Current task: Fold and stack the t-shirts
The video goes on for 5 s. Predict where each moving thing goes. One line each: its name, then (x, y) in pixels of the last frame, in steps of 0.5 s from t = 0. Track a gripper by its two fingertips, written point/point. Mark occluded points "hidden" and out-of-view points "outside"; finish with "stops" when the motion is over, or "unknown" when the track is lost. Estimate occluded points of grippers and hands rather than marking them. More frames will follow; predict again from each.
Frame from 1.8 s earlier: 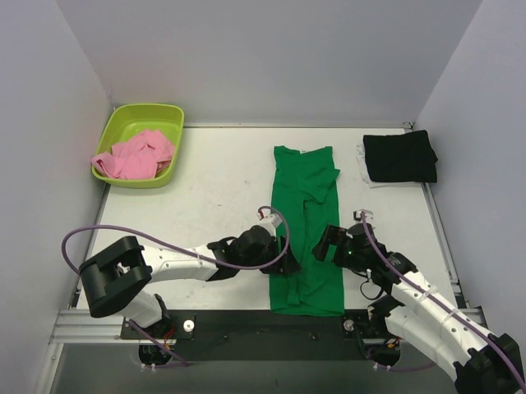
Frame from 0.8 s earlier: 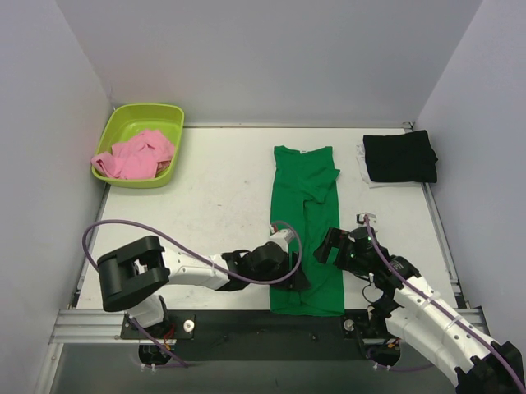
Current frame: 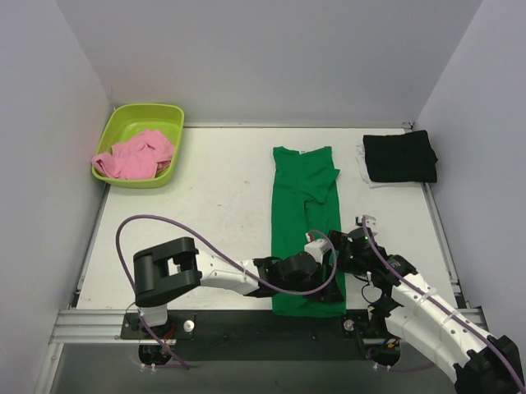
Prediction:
green t-shirt: (307, 232) (307, 232) (307, 232) (307, 232) (307, 232) (307, 232) (307, 232) (307, 232) (307, 232) (301, 221) (286, 207)
left gripper: (344, 300)/(332, 267) (309, 283)/(292, 252) (275, 267)/(252, 238) (266, 268)/(243, 239) (266, 269)/(245, 240) (269, 260)/(248, 231) (289, 232)/(271, 202) (301, 218)/(285, 189) (305, 217)/(290, 188) (296, 203)/(278, 176) (278, 188)/(258, 162)
right gripper: (319, 262)/(331, 231) (303, 266)/(317, 235) (287, 270)/(302, 239) (283, 286)/(296, 253) (281, 295)/(297, 265) (273, 284)/(284, 253) (291, 242)/(298, 209) (304, 222)/(310, 189) (309, 220)/(317, 189) (299, 207)/(309, 175) (290, 195)/(301, 164)

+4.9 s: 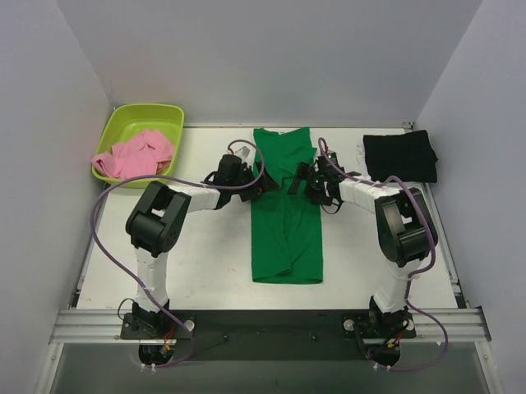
left gripper: (279, 188)/(260, 163) (271, 187)/(249, 158) (259, 261)/(242, 230) (261, 265)/(246, 235) (263, 269)/(249, 240) (255, 272)/(249, 259) (251, 274)/(248, 267) (251, 275)/(247, 269) (249, 276)/(246, 271) (249, 277)/(246, 272) (253, 253)/(250, 248)
right gripper: (290, 194)/(302, 163) (286, 203)/(293, 170) (309, 258)/(314, 222) (314, 267)/(322, 233) (319, 277)/(330, 242) (318, 282)/(327, 248) (312, 283)/(320, 250) (308, 284)/(313, 267) (307, 286)/(310, 280) (302, 288)/(304, 282) (308, 259)/(309, 253)

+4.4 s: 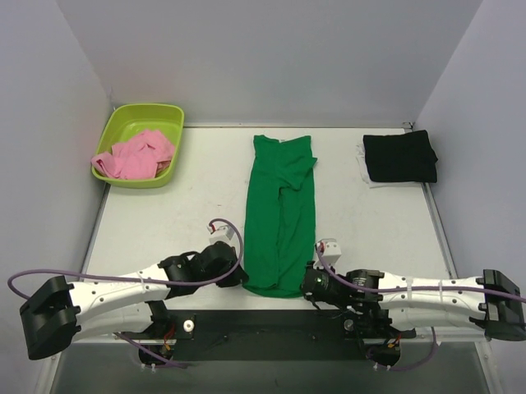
green t-shirt: (281, 217) (282, 206) (283, 196) (282, 191) (282, 188) stops
left gripper: (248, 280)/(246, 275) (252, 256)/(250, 251) (256, 232)/(253, 227) (256, 207)/(254, 202) (258, 195)/(255, 190) (257, 182)/(249, 171) (255, 162)/(231, 136) (259, 187)/(237, 161) (263, 213)/(243, 186) (261, 218)/(246, 198) (253, 221)/(248, 214)
right gripper: (302, 291)/(303, 286) (308, 262)/(309, 257) (312, 234)/(313, 229) (312, 211)/(313, 206) (310, 198)/(311, 193) (306, 189)/(309, 176) (300, 181)/(308, 149) (303, 206)/(311, 173) (307, 230)/(315, 197) (310, 238)/(316, 204) (310, 238)/(318, 205)

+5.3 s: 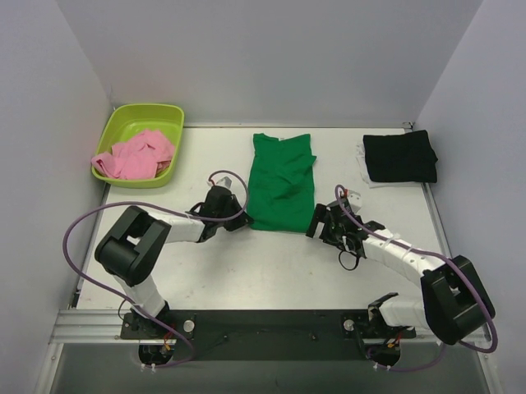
green t-shirt: (282, 185) (281, 186) (280, 188) (272, 196) (274, 220) (269, 221) (268, 212) (267, 206) (267, 203) (263, 197) (263, 197)
left gripper: (252, 222)/(248, 216) (252, 224)/(248, 219) (251, 226)/(248, 221) (249, 241)/(246, 237) (246, 263)/(244, 259) (246, 254)/(244, 250) (247, 227)/(244, 222) (244, 200)/(242, 196) (245, 184)/(240, 177) (245, 168)/(223, 143) (245, 177)/(216, 154)
right gripper: (308, 236)/(318, 204) (309, 236)/(316, 217) (311, 235)/(313, 229) (308, 240)/(311, 235) (307, 267)/(309, 262) (302, 255)/(304, 250) (300, 223)/(302, 218) (297, 195)/(299, 189) (295, 181)/(297, 172) (284, 170)/(294, 140) (266, 166)/(280, 135)

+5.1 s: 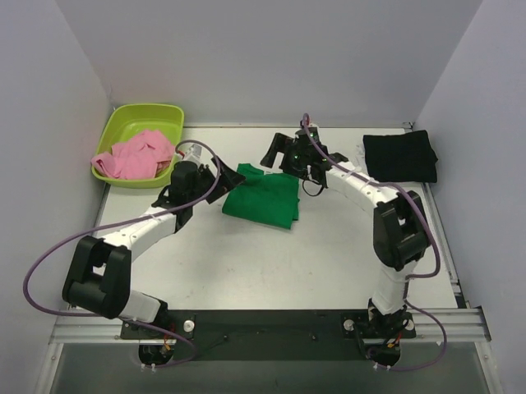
left gripper: (245, 178)/(215, 156) (249, 187)/(220, 167) (255, 193)/(224, 174) (253, 187)/(221, 167) (259, 181)/(227, 161) (266, 176)/(236, 155) (271, 172)/(243, 151) (268, 167)/(239, 146) (265, 163)/(234, 141) (260, 180)/(230, 158) (255, 197)/(226, 174)
right gripper: (263, 165)/(278, 134) (257, 170)/(275, 141) (254, 174)/(275, 147) (257, 175)/(277, 146) (256, 187)/(275, 158) (253, 201)/(273, 172) (250, 213)/(270, 185) (251, 215)/(270, 185) (251, 216)/(270, 185) (302, 176)/(318, 145) (343, 145)/(359, 116)

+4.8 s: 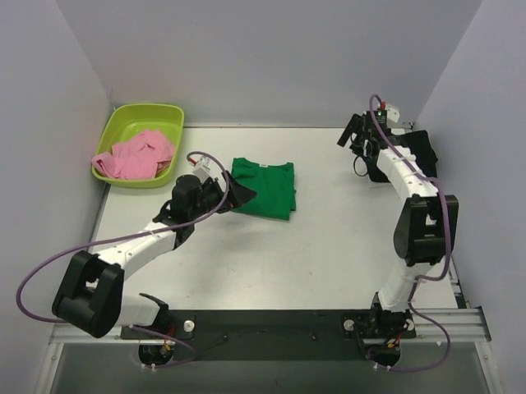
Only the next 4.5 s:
folded black t-shirt: (399, 157) (398, 157) (397, 157) (393, 159) (381, 166) (369, 172) (370, 173) stops
folded white t-shirt: (393, 163) (391, 164) (390, 164) (387, 165) (375, 172) (363, 179) (363, 180) stops
left gripper: (256, 195)/(227, 172) (254, 200)/(225, 177) (251, 206)/(222, 183) (248, 212)/(220, 188) (246, 216)/(218, 192) (244, 220)/(216, 196) (242, 215)/(219, 188) (240, 205)/(223, 177) (239, 197)/(226, 170) (237, 195)/(223, 167)
right gripper: (339, 145)/(355, 115) (348, 145)/(366, 118) (356, 145)/(377, 122) (360, 147)/(383, 126) (349, 153)/(369, 133) (338, 160)/(356, 140) (323, 171)/(337, 146) (307, 186)/(319, 154) (302, 196)/(312, 163) (302, 201)/(311, 167)

